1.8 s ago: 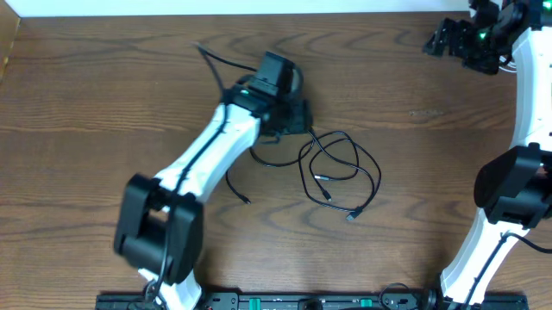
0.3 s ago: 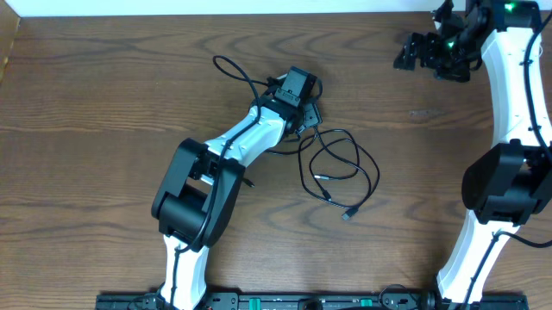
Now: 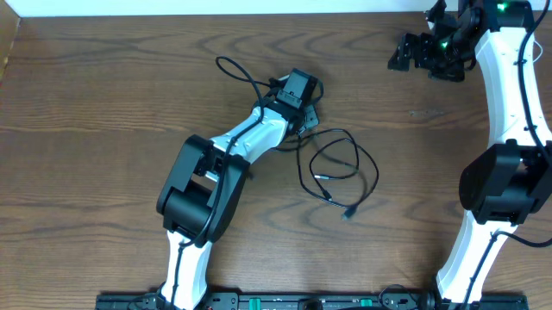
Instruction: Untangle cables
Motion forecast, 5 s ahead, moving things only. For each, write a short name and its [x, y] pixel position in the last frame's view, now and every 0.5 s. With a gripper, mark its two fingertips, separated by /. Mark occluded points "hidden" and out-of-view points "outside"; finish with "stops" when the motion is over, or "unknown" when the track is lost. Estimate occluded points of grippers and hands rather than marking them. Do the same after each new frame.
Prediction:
black USB cable: [323, 168] [328, 164] [286, 142] [269, 133] [246, 138] [246, 119] [211, 116] [190, 116] [205, 118] [220, 121] [249, 123]
black USB cable: [321, 162] [312, 162] [280, 127] [257, 112] [224, 119] [220, 90] [185, 86] [168, 95] [200, 95] [231, 95] [247, 115]
robot's left gripper: [299, 120]/[308, 117] [323, 108]/[324, 108] [313, 76]/[314, 76] [265, 54]/[266, 53] [221, 54]/[222, 52] [211, 21]/[211, 19] [139, 15]/[139, 13] [120, 28]/[119, 27] [179, 25]/[179, 23] [256, 53]/[256, 52] [267, 73]/[268, 72]
robot's right gripper: [390, 65]/[427, 74] [379, 68]/[410, 74] [368, 73]/[398, 76] [324, 81]/[350, 76] [289, 90]/[310, 81] [261, 92]/[283, 77] [278, 105]/[306, 93] [225, 152]/[238, 126] [198, 162]/[204, 132] [222, 128]/[231, 108] [275, 90]/[275, 90]

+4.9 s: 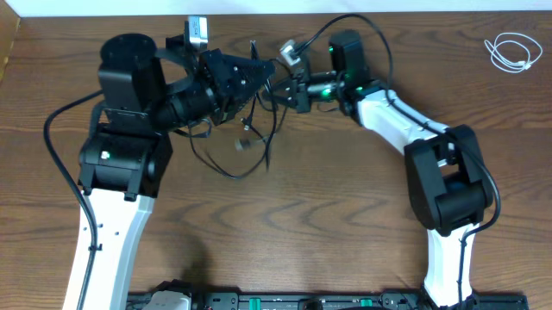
black USB cable: [241, 129] [279, 98] [332, 83] [437, 109] [487, 116] [506, 139] [523, 161] stops
black USB cable: [250, 112] [235, 125] [215, 138] [170, 160] [160, 168] [228, 132] [292, 105] [298, 117] [298, 138] [306, 168] [306, 169]
robot's left gripper: [270, 70]/[271, 68] [236, 89]/[237, 88] [220, 104]/[221, 104] [158, 125]/[159, 124] [174, 124]/[175, 123] [254, 98]/[255, 98] [292, 100]/[292, 100] [295, 104]/[296, 104] [320, 130]/[322, 130] [303, 152]/[318, 154] [324, 161]/[338, 165]
robot's right gripper: [266, 94]/[266, 94] [340, 91]/[340, 91] [472, 65]/[472, 65] [539, 88]/[539, 88] outside outside [504, 25]/[538, 35] [375, 53]/[398, 41] [363, 66]/[395, 59] [371, 72]/[408, 67] [376, 77]/[415, 73]

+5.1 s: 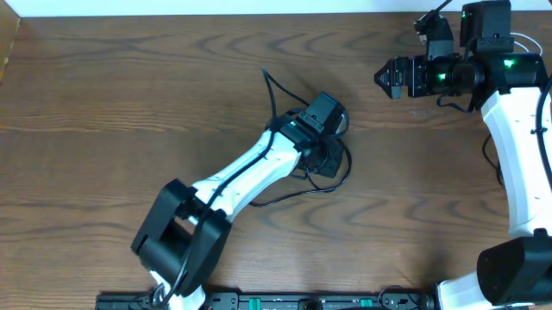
black USB cable: [306, 170] [306, 170] [306, 170] [308, 171] [307, 151] [310, 151] [321, 145] [375, 127] [394, 144] [404, 150] [405, 150]
robot's left gripper: [323, 162]/[337, 166] [299, 147]/[314, 151] [301, 145]/[313, 148] [303, 152]/[304, 152] [307, 120]/[308, 120] [306, 121]/[308, 121] [314, 123]/[316, 123] [300, 115]/[302, 115] [262, 99]/[263, 99] [264, 100]/[265, 100] [254, 103]/[255, 103]
robot's right gripper: [376, 78]/[415, 73] [376, 79]/[416, 74] [377, 79]/[416, 74] [378, 81]/[418, 77] [362, 100]/[398, 94] [344, 115]/[373, 101] [358, 115]/[391, 111] [391, 112]/[417, 116] [415, 113]/[448, 122] [394, 112]/[429, 113] [352, 136]/[383, 124]

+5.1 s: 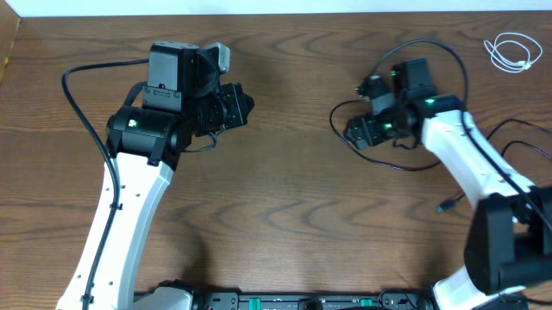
black USB cable: [405, 150] [405, 150] [404, 151] [424, 133] [478, 103] [528, 99] [543, 119] hidden hidden [550, 93] [550, 93]
robot's left gripper: [251, 102]/[253, 102] [243, 108]/[244, 108] [241, 110]/[243, 110] [241, 110]/[243, 110] [239, 110]/[240, 109] [237, 109]/[239, 109] [237, 109]/[239, 109] [226, 112]/[250, 107] [218, 114]/[259, 106] stops
robot's right gripper: [345, 134]/[373, 123] [325, 140]/[342, 132] [338, 136]/[338, 136] [364, 102]/[364, 102] outside outside outside [499, 69]/[536, 96] [498, 89]/[541, 116] outside outside

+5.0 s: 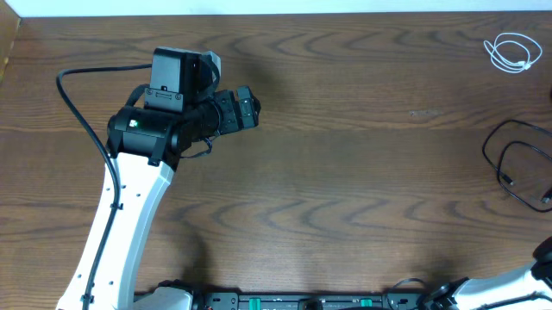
robot's right gripper: outside outside outside outside [507, 89]/[528, 112] [517, 50]/[547, 69] [458, 105]/[494, 111] [438, 156]/[482, 152] [416, 172]/[469, 149] [397, 173]/[446, 158] [396, 180]/[444, 168]

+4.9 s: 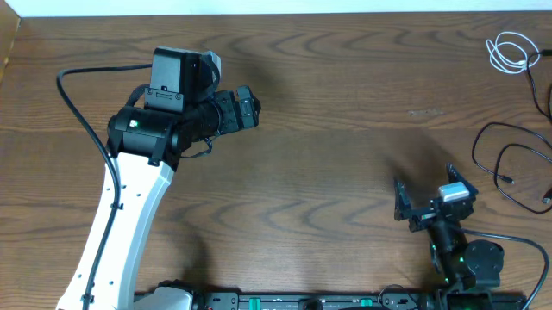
robot's left gripper: [218, 114]/[259, 106] [218, 114]/[259, 106] [217, 120]/[259, 111] [203, 105]/[247, 102] [151, 136]/[199, 133] [153, 169]/[196, 164] [157, 178]/[199, 172] stops

